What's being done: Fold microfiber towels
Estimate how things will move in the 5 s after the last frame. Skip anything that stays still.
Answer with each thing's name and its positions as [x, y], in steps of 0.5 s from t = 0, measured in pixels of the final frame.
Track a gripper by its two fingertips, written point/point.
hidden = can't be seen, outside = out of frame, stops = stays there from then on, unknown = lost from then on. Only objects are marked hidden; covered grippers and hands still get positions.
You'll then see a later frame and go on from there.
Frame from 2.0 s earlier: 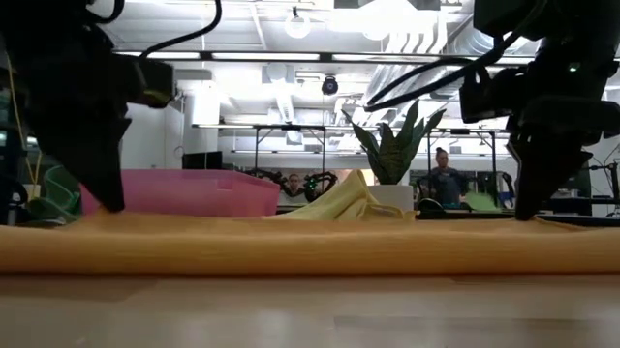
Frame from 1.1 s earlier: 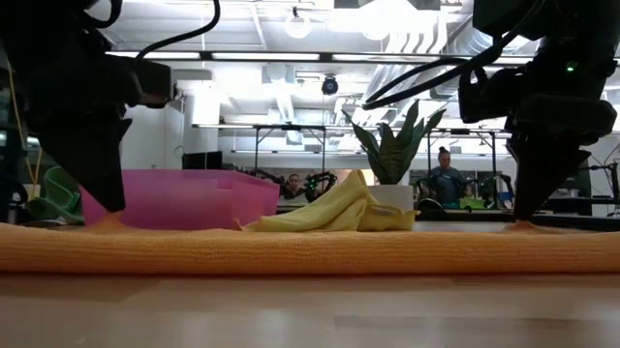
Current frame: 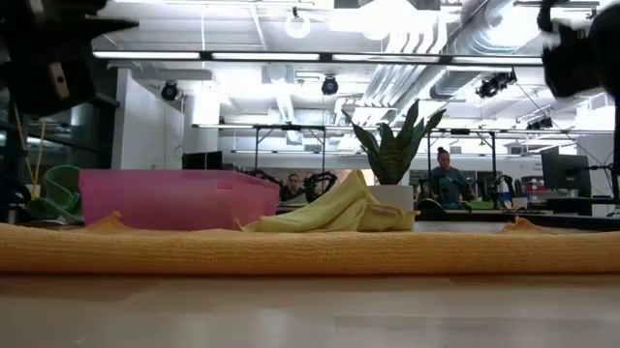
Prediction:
orange microfiber towel: [315, 249] [315, 249] [315, 249] [318, 249] [426, 244] [528, 237] [528, 214] [524, 192] [496, 192] [476, 200] [460, 207]
robot's left gripper: outside outside outside [147, 3]/outside outside [140, 6]/outside [144, 9]/outside [144, 13]/outside [143, 18]/outside stops
robot's right gripper: outside [565, 213]/[605, 235] [543, 230]/[585, 251] [571, 257]/[582, 260] outside outside [553, 144]/[553, 144] [476, 129]/[476, 129] [398, 118]/[398, 118] [373, 144]/[373, 144] [362, 158]/[362, 158]

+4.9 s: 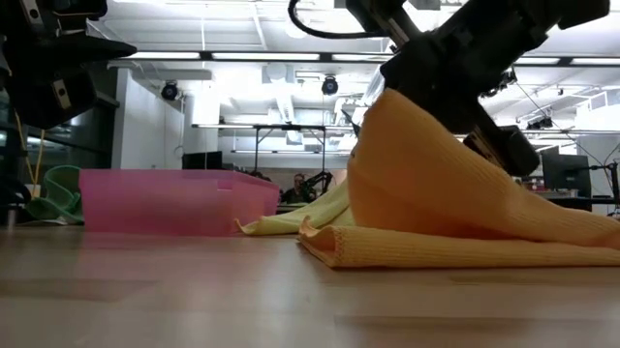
orange microfiber towel: [460, 206] [457, 210] [459, 223] [460, 234] [460, 234] [460, 234] [461, 233] [462, 232] [463, 230] [468, 218] [485, 201]
robot's left gripper: [141, 22]/outside [141, 25]/outside [141, 25]/outside [186, 55]/[184, 7] [270, 180]/[295, 147] [267, 209]/[296, 178] [294, 221]/[326, 194] [315, 197]/[319, 193] [363, 149]/[364, 149] [421, 92]/[421, 92] [442, 41]/[442, 41]
robot's right gripper: [363, 157]/[363, 157] [356, 153]/[365, 164] [354, 115]/[381, 147] [409, 99]/[428, 127] [446, 91]/[461, 113] [449, 98]/[464, 118] [447, 99]/[462, 118] [444, 99]/[459, 118] [444, 98]/[459, 118] [451, 99]/[465, 118] [497, 68]/[505, 88]

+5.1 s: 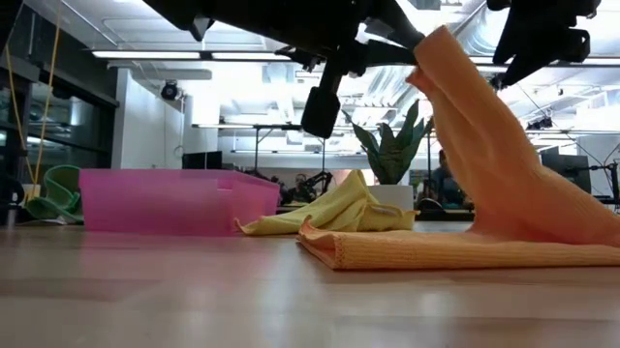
orange microfiber towel: [489, 198] [467, 218] [461, 230] [461, 238] [461, 239] [450, 240] stops
robot's left gripper: [441, 39]/[441, 39] [425, 110]/[425, 110] [404, 100]/[404, 100] [365, 169]/[365, 168] [355, 180]/[362, 173] [286, 203]/[316, 187] [322, 114]/[352, 87] [349, 157]/[349, 157] [313, 183]/[313, 183] [308, 157]/[308, 157] outside
robot's right gripper: [498, 65]/[506, 84] [497, 63]/[505, 82] [495, 63]/[504, 81] [493, 63]/[502, 81] [491, 63]/[501, 81] [490, 63]/[501, 81] [490, 63]/[500, 81] [489, 63]/[500, 81] [487, 63]/[498, 81] [487, 63]/[498, 81] [532, 88]/[544, 108]

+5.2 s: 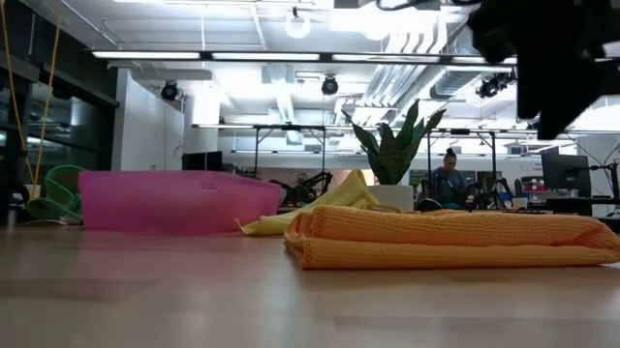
orange microfiber towel: [450, 240] [450, 240] [449, 240] [470, 238] [543, 230] [599, 222] [590, 211] [574, 211] [560, 214] [552, 217] [552, 217]
robot's right gripper: [527, 121]/[545, 140] [496, 228]/[528, 235] [501, 234]/[535, 240] [529, 248]/[538, 248] outside outside [618, 145]/[618, 145] [560, 169]/[560, 169] [524, 187]/[526, 189] [468, 152]/[499, 179] [460, 128]/[482, 150]

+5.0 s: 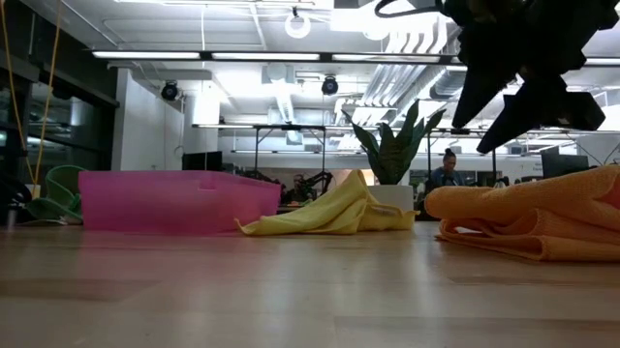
orange microfiber towel: [552, 217] [552, 217] [543, 217] [535, 217] [535, 228] [535, 225] [535, 225] [509, 224] [502, 224] stops
robot's left gripper: outside outside outside outside outside outside outside outside outside outside [405, 160]/[464, 73]
robot's right gripper: [460, 128]/[482, 150] [461, 175]/[462, 177] [448, 209]/[448, 209] [464, 150]/[464, 150] [526, 226]/[526, 226] [509, 148]/[509, 148] [533, 201]/[533, 201] [489, 239]/[489, 239] [457, 188]/[457, 188] [510, 112]/[510, 112] [514, 115]/[514, 115]

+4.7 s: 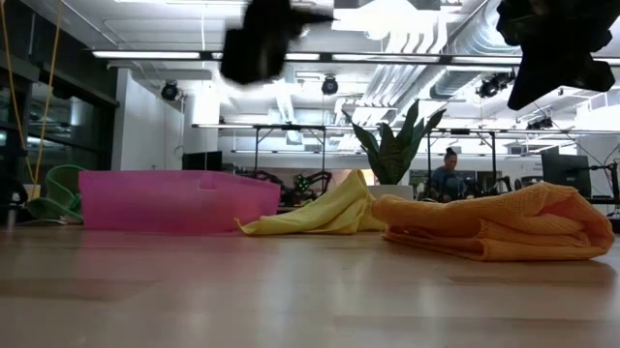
orange microfiber towel: [500, 224] [500, 224] [500, 224] [500, 224] [500, 224] [500, 224] [501, 224] [458, 198] [333, 122] [231, 65] [207, 54]
robot's left gripper: outside [416, 185]/[466, 106] [397, 219]/[451, 168] [397, 236]/[437, 198] [404, 232]/[440, 197] [408, 230]/[443, 196] [410, 229]/[443, 199] [424, 204]/[425, 203] [334, 46]/[334, 46] [200, 50]/[200, 50] [199, 45]/[199, 45]
robot's right gripper: [513, 108]/[513, 108] [517, 117]/[517, 117] [519, 119]/[519, 119] [516, 117]/[516, 117] [553, 166]/[553, 166] [534, 235]/[534, 235] [511, 233]/[511, 233] [520, 176]/[520, 176] [525, 113]/[525, 113] [520, 113]/[520, 113] [520, 112]/[520, 112]

